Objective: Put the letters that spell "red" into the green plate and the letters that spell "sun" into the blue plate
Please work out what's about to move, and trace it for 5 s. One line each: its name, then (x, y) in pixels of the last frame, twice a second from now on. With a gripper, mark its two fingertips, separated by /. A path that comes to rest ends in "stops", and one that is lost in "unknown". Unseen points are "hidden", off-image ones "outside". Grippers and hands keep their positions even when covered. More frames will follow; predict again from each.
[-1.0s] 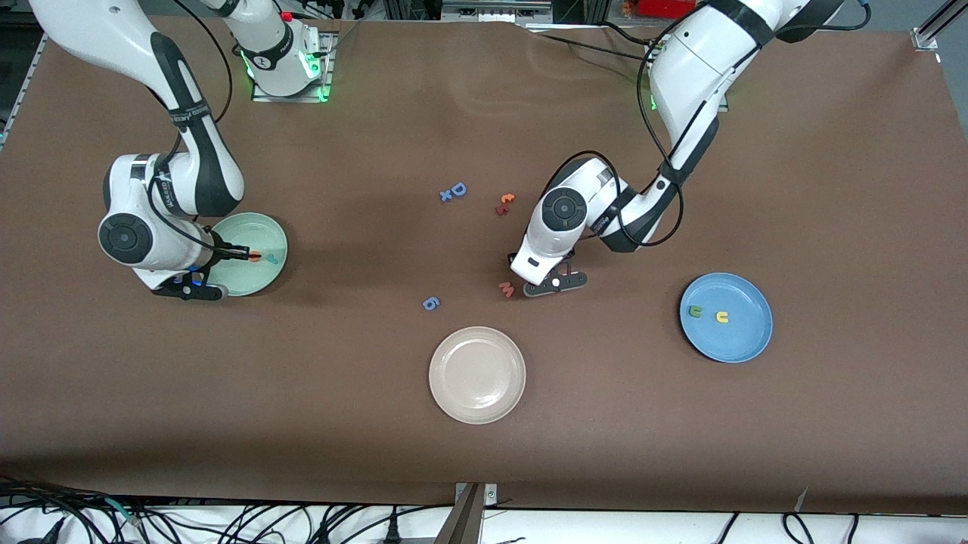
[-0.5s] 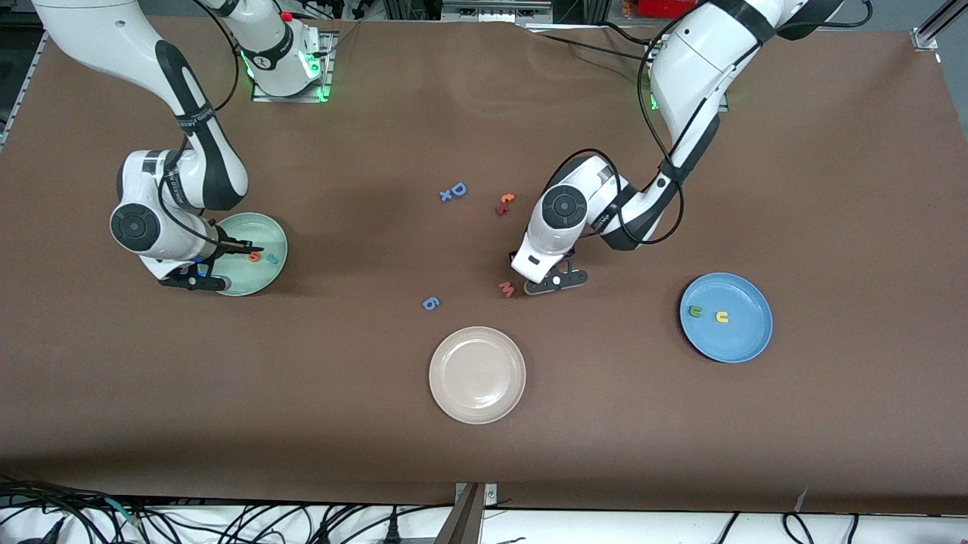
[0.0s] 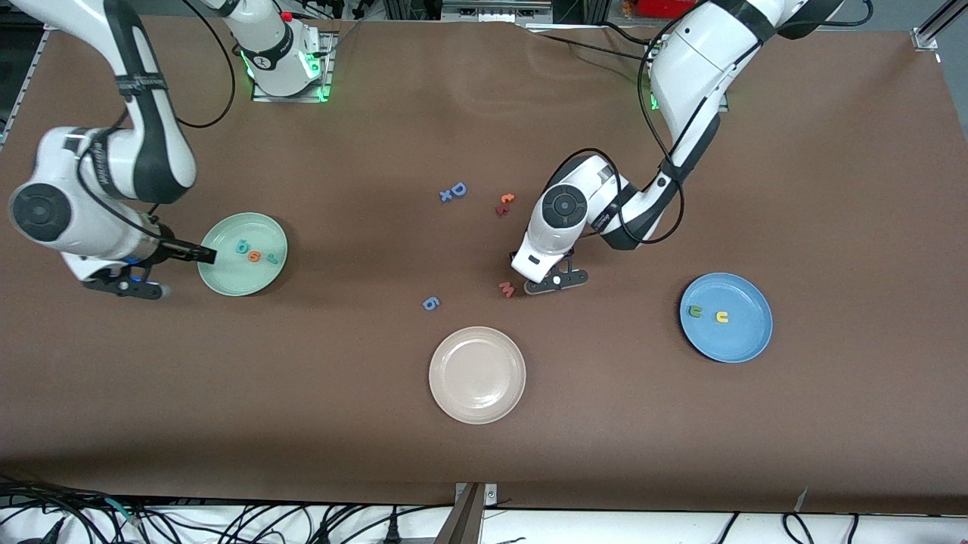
robot's left gripper: (529, 265)/(541, 263) (529, 265)/(540, 263) (554, 273)/(566, 271) (607, 283)/(619, 283) (659, 290)/(672, 292) (700, 299)/(712, 303) (712, 305)/(732, 315) (709, 304)/(749, 323) (730, 306)/(776, 322) (753, 303)/(805, 315) (789, 280)/(846, 288)
robot's right gripper: (166, 250)/(210, 258) (125, 253)/(172, 265) (87, 241)/(138, 255) (91, 239)/(142, 252) (91, 242)/(141, 256) (101, 242)/(150, 258) (95, 225)/(145, 241) (98, 216)/(149, 232) (85, 202)/(136, 218) (80, 199)/(133, 215) (75, 211)/(129, 225)

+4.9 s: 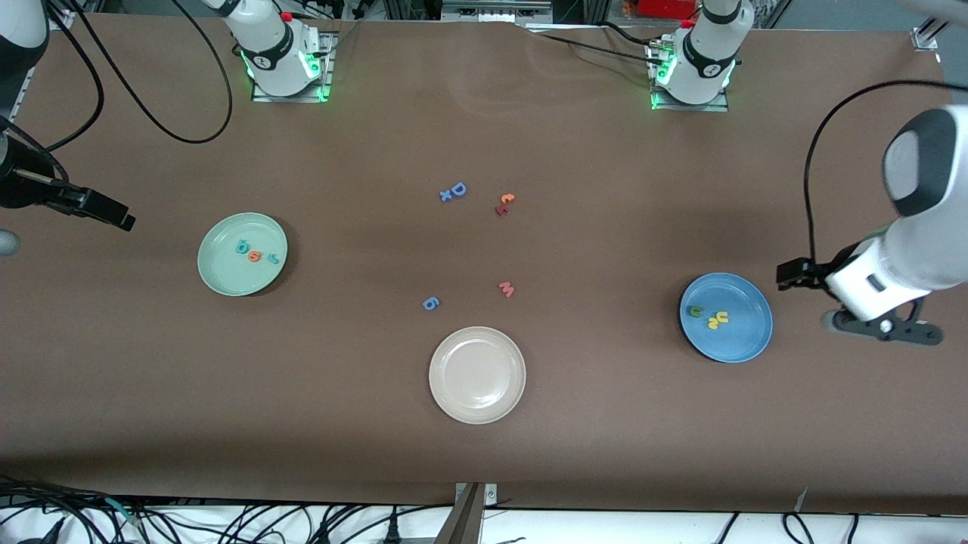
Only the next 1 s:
robot's left gripper: (782, 284)/(839, 293) (830, 226)/(893, 234) (828, 194)/(891, 204)

